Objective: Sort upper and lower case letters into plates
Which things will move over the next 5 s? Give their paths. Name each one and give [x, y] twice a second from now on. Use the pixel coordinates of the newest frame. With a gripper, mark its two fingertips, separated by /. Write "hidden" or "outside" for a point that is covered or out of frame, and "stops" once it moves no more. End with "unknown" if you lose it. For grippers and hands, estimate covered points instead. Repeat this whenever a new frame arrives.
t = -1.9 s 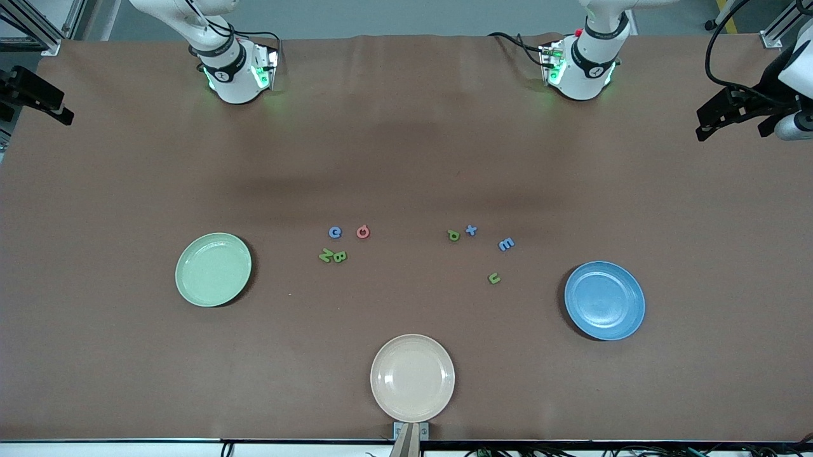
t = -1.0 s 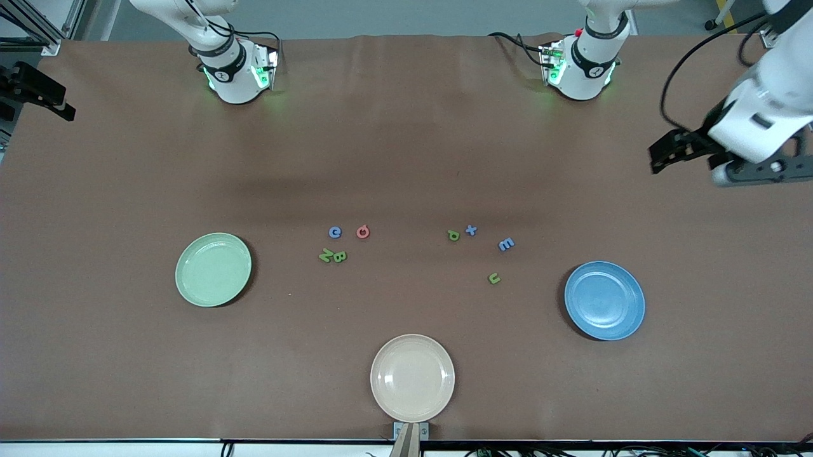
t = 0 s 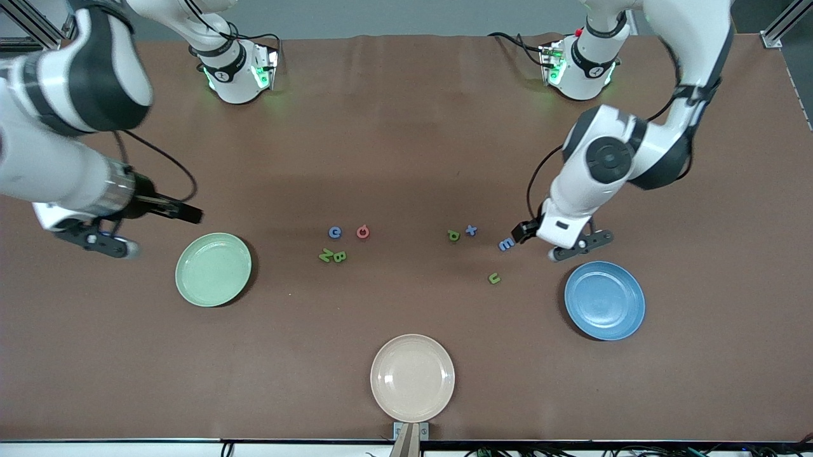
green letter N: [325, 255] [325, 255] [325, 255] [325, 255] [325, 255] [325, 255] [325, 255] [325, 255] [282, 259] [222, 259] [216, 253]
blue letter m: [506, 244] hidden hidden hidden hidden hidden hidden [608, 305] stops
robot's left gripper: [522, 240]/[556, 228] [499, 253]/[528, 240] [497, 249]/[520, 238] [499, 249]/[517, 240] [522, 266]/[534, 260] [605, 299]/[617, 291] [603, 308]/[627, 291] [548, 304]/[573, 283] [495, 296]/[515, 278] [489, 286]/[504, 273] [490, 283]/[502, 273]
robot's right gripper: [157, 204]/[198, 217] [252, 224]/[282, 243] [291, 241]/[310, 255] [303, 254]/[321, 267] [311, 256]/[328, 268] [318, 251]/[336, 263] [314, 253]/[332, 265] [319, 254]/[330, 261] [285, 258]/[296, 263] [203, 261]/[215, 264] [211, 254]/[223, 257]

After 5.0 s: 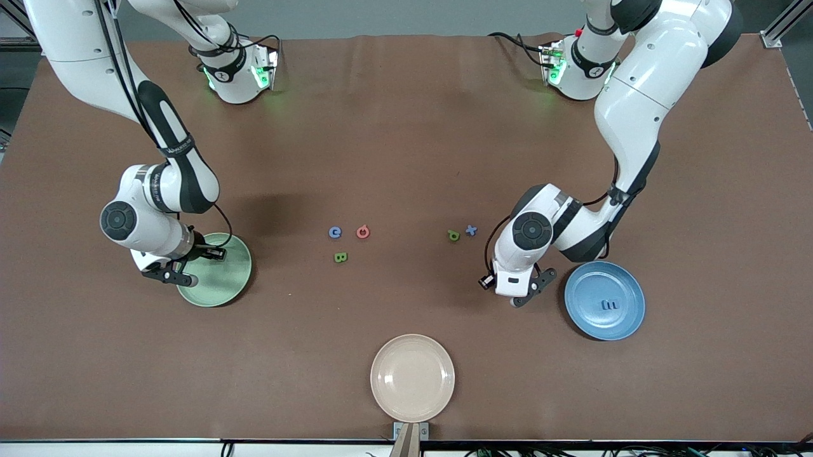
blue letter G: [334, 232] [334, 232] [334, 232] [334, 232] [334, 232] hidden hidden hidden hidden [229, 270] hidden
robot's left gripper: [490, 283]/[502, 273] [495, 285]/[502, 279] [562, 299]/[570, 293] [597, 294]/[609, 285] [567, 294]/[593, 272] [496, 263]/[518, 238] [470, 247]/[485, 222] [470, 244]/[482, 221] [469, 242]/[478, 224] [467, 237]/[472, 227] [481, 252]/[486, 242]
robot's right gripper: [211, 254]/[223, 257] [196, 252]/[227, 260] [281, 229]/[311, 242] [314, 220]/[342, 234] [323, 224]/[348, 237] [332, 229]/[342, 234] [301, 237]/[312, 242] [218, 264]/[230, 267] [222, 268]/[234, 271] [210, 264]/[241, 272] [271, 249]/[295, 272]

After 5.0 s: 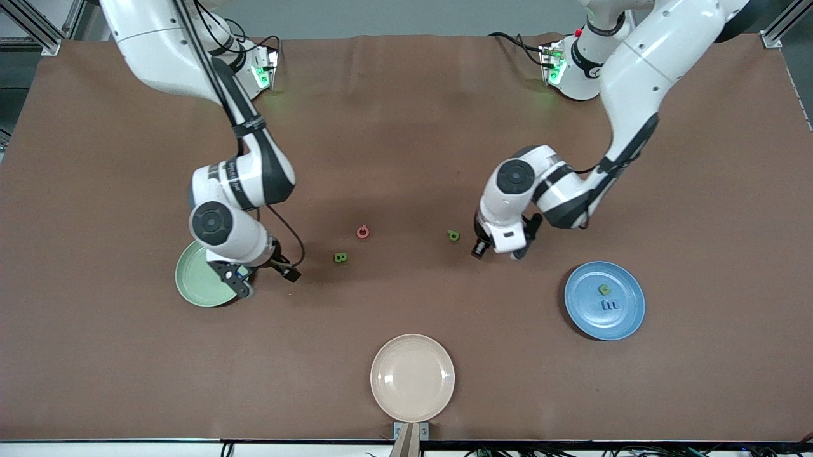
green letter B: [340, 256] hidden hidden hidden hidden [267, 267] [229, 264] [208, 261] [207, 259] [207, 259] hidden
robot's left gripper: [481, 252]/[486, 242] [557, 290]/[564, 281] [586, 295]/[595, 285] [543, 291]/[566, 267] [462, 256]/[489, 237] [438, 245]/[463, 228] [443, 244]/[463, 230] [450, 242]/[458, 236] [476, 265]/[484, 257] [554, 293]/[562, 285] [595, 297]/[604, 289]
robot's right gripper: [271, 249]/[295, 272] [316, 244]/[330, 273] [337, 243]/[348, 267] [336, 248]/[345, 267] [338, 255]/[342, 263] [291, 263]/[297, 271] [218, 264]/[226, 270] [196, 266]/[204, 271] [200, 258]/[211, 262] [187, 250]/[216, 262] [236, 237]/[263, 257]

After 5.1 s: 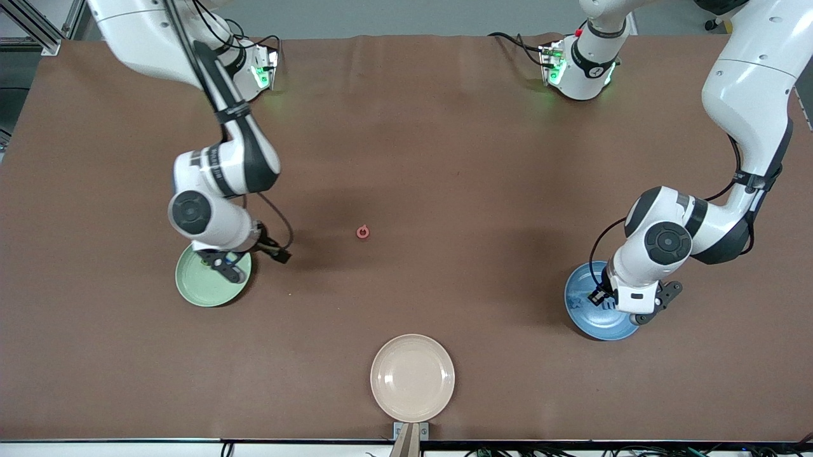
red letter Q: [363, 232] [363, 232] [363, 232] hidden hidden hidden hidden hidden [208, 275] stops
robot's left gripper: [596, 299]/[609, 286] [595, 300]/[626, 280] [655, 274]/[696, 253] [700, 218]/[755, 201] [732, 165]/[794, 155] [728, 149]/[788, 141] [722, 147]/[781, 139] stops
robot's right gripper: [261, 233]/[288, 253] [326, 225]/[350, 245] [347, 224]/[365, 240] [357, 225]/[370, 236] [349, 232]/[358, 239] [256, 258]/[267, 263] [196, 270]/[207, 274] [200, 271]/[214, 276] [177, 272]/[210, 276] [91, 226]/[132, 230] [46, 216]/[94, 220]

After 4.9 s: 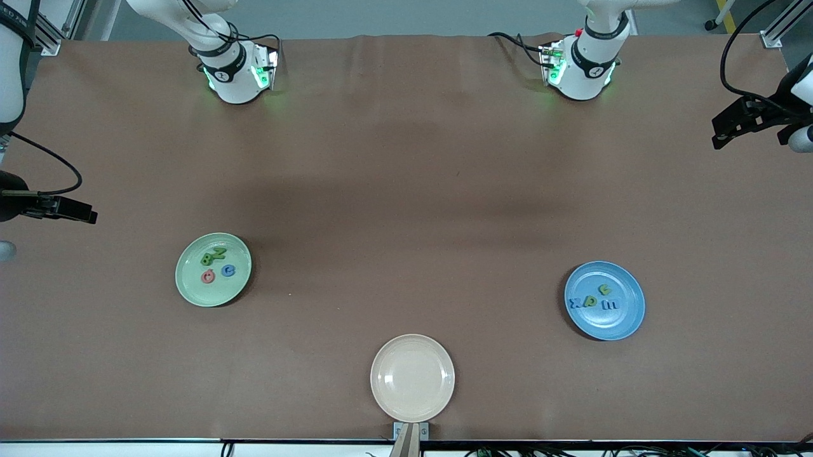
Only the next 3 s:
robot's left gripper: [716, 145]/[777, 141] [712, 147]/[772, 143] [698, 147]/[753, 141] [697, 148]/[753, 142] stops
robot's right gripper: [47, 214]/[95, 219] [50, 207]/[98, 211] [23, 181]/[73, 186] [26, 180]/[75, 183] [15, 165]/[66, 168] [6, 139]/[58, 141] outside/[49, 118]

